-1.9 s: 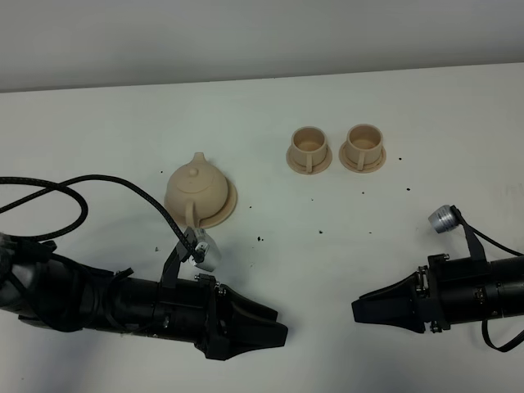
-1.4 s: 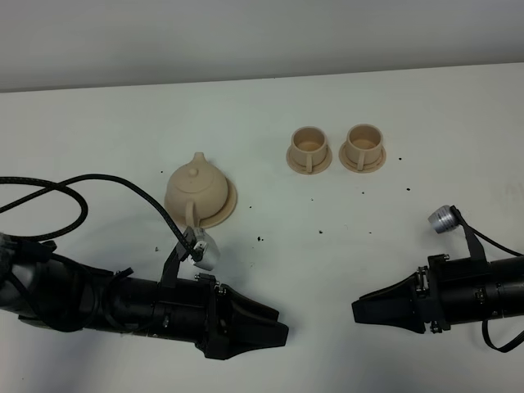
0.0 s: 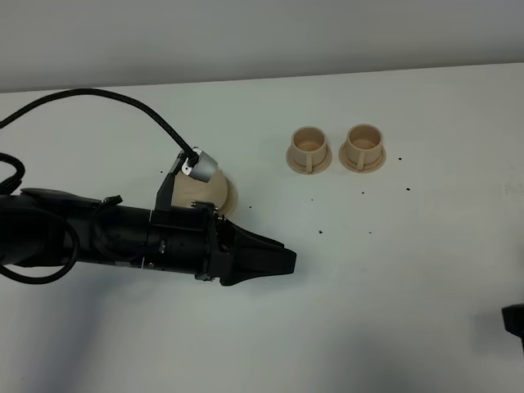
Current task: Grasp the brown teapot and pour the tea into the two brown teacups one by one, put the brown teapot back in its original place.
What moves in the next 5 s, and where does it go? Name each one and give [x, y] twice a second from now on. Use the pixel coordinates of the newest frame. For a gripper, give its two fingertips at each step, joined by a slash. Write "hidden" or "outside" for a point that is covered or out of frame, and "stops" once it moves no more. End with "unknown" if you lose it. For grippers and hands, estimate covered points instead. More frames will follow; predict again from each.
left gripper: [296, 262]/[285, 250] [295, 259]/[283, 247] [294, 262]/[282, 249] [293, 265]/[282, 251] [293, 263]/[283, 252] [265, 255]/[249, 251] [226, 241]/[199, 242] [214, 226]/[187, 227] [201, 211]/[174, 213] [197, 210]/[170, 212] [196, 215]/[169, 216]

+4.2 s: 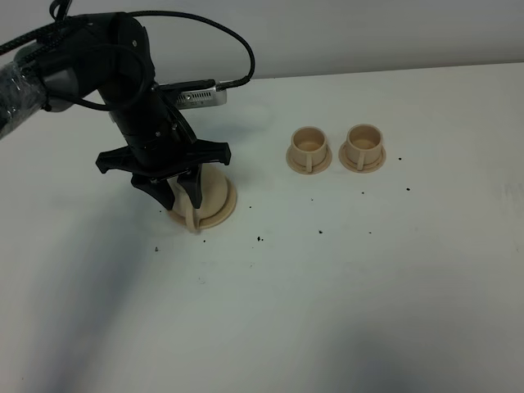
left gripper: [197, 207]/[170, 209] [197, 212]/[170, 214] [196, 217]/[169, 218] [197, 225]/[170, 225] [200, 215]/[175, 216] [208, 213]/[182, 214] [204, 214]/[179, 214] [199, 216]/[174, 214] [197, 219]/[172, 216] [200, 223]/[175, 221] [204, 228]/[177, 226]

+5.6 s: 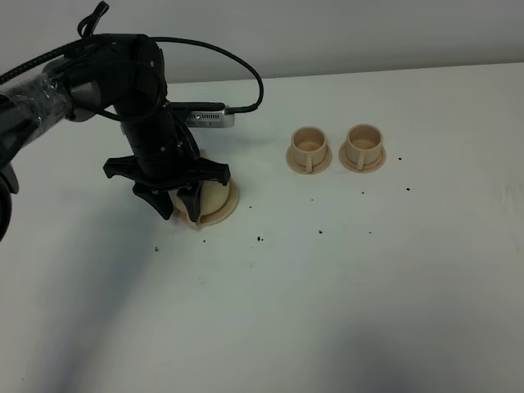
brown teapot: [199, 188] [199, 188] [199, 188] [199, 188] [199, 188] [199, 188] [198, 189] [189, 185] [199, 170] [225, 147] [251, 134]
left gripper: [194, 221]/[167, 219] [194, 221]/[167, 219] [194, 221]/[167, 219] [196, 218]/[170, 218] [196, 216]/[176, 216] [194, 215]/[183, 215] [188, 217]/[178, 215] [171, 209]/[160, 206] [175, 192]/[166, 188] [199, 171]/[190, 166] [224, 159]/[216, 154]

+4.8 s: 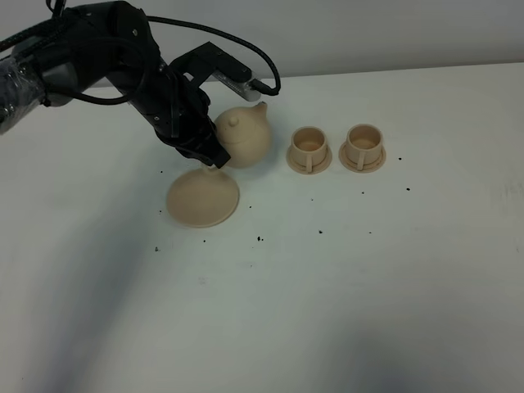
brown teapot: [242, 138] [265, 128] [285, 116] [283, 109] [272, 113] [278, 103] [288, 95] [294, 88] [308, 90] [316, 86] [319, 87]
left gripper: [215, 165]/[206, 160] [238, 152]/[230, 146] [258, 136]/[250, 130] [257, 128]/[250, 121] [244, 129]/[238, 122] [250, 117]/[245, 110] [259, 104]/[255, 97] [264, 94]/[261, 86] [277, 92]/[276, 84] [287, 83]/[286, 75] [290, 83]/[290, 75]

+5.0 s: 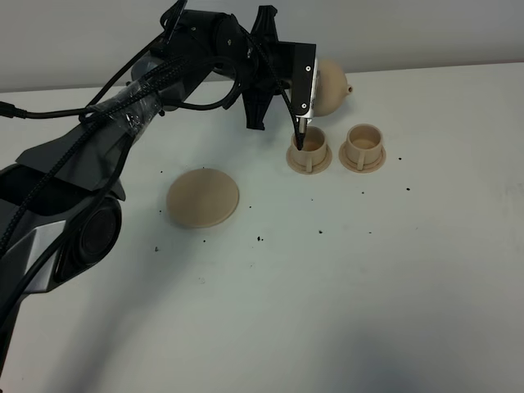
brown teapot: [318, 87] [333, 89] [333, 89] [332, 89] [334, 87] [335, 84] [337, 84] [341, 87] [347, 90] [349, 92] [350, 92]
left gripper: [289, 83]/[289, 75] [305, 83]/[305, 75] [306, 80]/[308, 72] [307, 78]/[310, 70] [309, 75]/[313, 67] [312, 71]/[316, 63] [315, 70]/[320, 62] [320, 72]/[325, 64] [327, 74]/[332, 67] [329, 76]/[335, 69] [330, 76]/[336, 69]

